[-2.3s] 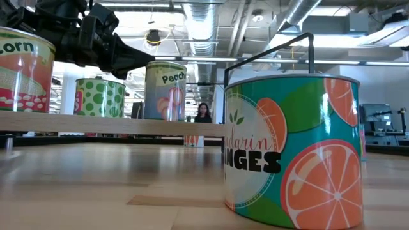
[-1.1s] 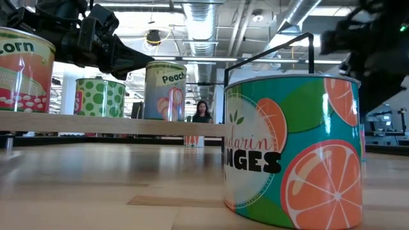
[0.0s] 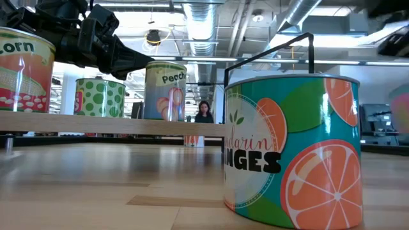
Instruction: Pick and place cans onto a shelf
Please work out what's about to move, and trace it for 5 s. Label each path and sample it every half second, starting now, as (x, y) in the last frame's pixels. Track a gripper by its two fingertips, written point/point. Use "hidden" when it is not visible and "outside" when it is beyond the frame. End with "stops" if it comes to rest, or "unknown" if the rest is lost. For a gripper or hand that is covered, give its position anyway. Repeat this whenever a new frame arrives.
pink and teal can: (408, 110) hidden (224, 49) (215, 78) (212, 95) (211, 99) (210, 103) (210, 110) stops
robot's right gripper: outside outside (228, 28)/(227, 29) (223, 76)/(223, 76) (217, 83)/(217, 83) (212, 85)/(212, 85) (214, 92)/(212, 92) (213, 92)/(211, 93) (222, 42)/(221, 42) outside (272, 41)/(272, 41)

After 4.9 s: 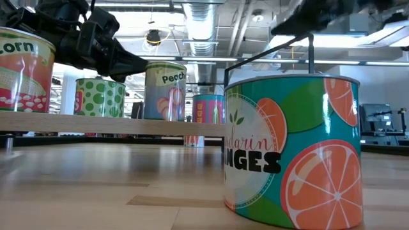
white carrot can: (194, 135) (194, 135) (194, 135) (194, 135) (194, 135) (194, 135) (191, 125) (187, 110) (167, 35) (143, 38) (129, 69)
robot's left gripper: (153, 66)/(153, 66) (154, 77)/(154, 77) (165, 80)/(165, 80) (183, 89)/(183, 89) (193, 112)/(193, 112) (196, 124)/(199, 127) (195, 129)/(195, 130) (192, 102)/(192, 102) (169, 9)/(169, 9) (134, 6)/(134, 6) (119, 64)/(119, 64)
robot's right gripper: (272, 30)/(272, 30) (269, 62)/(269, 62) (256, 68)/(256, 68) (259, 71)/(259, 71) (269, 68)/(269, 68) (270, 71)/(270, 71) stops

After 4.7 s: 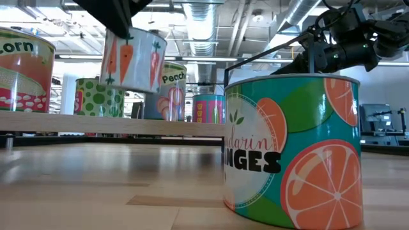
white carrot can: (133, 61) (126, 74) (118, 88) stops
robot's left gripper: (129, 38)/(129, 38) (117, 69)/(117, 69) (113, 69)/(102, 66) (66, 2)/outside outside outside stops

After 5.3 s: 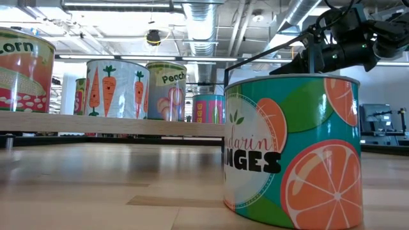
peaches can: hidden hidden (198, 23) (198, 58) (191, 76) (185, 78) (182, 79) (180, 81) stops
robot's left gripper: outside outside outside (192, 20)/(192, 20) (183, 32)/(183, 32) (183, 45)/(183, 45) (179, 40)/(179, 40) (182, 42)/(181, 41) (196, 26)/(196, 26) outside (137, 13)/(137, 13)

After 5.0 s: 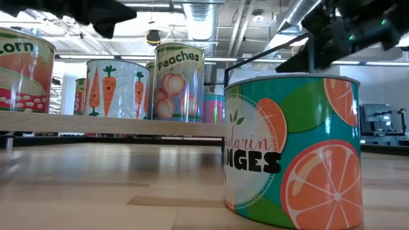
corn can: hidden hidden hidden hidden hidden hidden hidden hidden (368, 46) (331, 94) (329, 100)
mandarin oranges can: (293, 151) (293, 151) (293, 151) (293, 151) (293, 151) (293, 151) (293, 151) (293, 151) (286, 152) (277, 152) (277, 152)
robot's left gripper: (137, 13)/(137, 13) (131, 37)/(131, 37) (134, 37)/(134, 37) (134, 37)/(134, 37) (134, 38)/(134, 38) stops
robot's right gripper: (276, 66)/(276, 66) (321, 37)/(321, 37) outside outside outside outside outside outside outside (349, 37)/(349, 38) (356, 35)/(349, 37)

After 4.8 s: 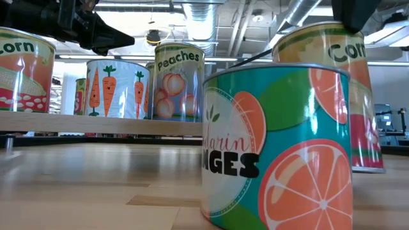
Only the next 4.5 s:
corn can: (328, 99) (330, 103) (327, 115) (327, 115) (327, 115) (327, 115) (327, 115) (327, 106) (326, 59) (324, 13)
robot's left gripper: (134, 41)/(134, 41) (134, 41)/(134, 41) (134, 41)/(134, 41) (134, 20)/(134, 20) outside outside (272, 4)/(269, 1) (300, 14)/(294, 6) (301, 65)/(298, 65) outside
robot's right gripper: (358, 36)/(356, 37) (354, 34)/(342, 38) outside/(337, 5) outside outside outside (318, 6)/(318, 6) (312, 9)/(312, 9) (315, 6)/(314, 6) (315, 6)/(314, 6)

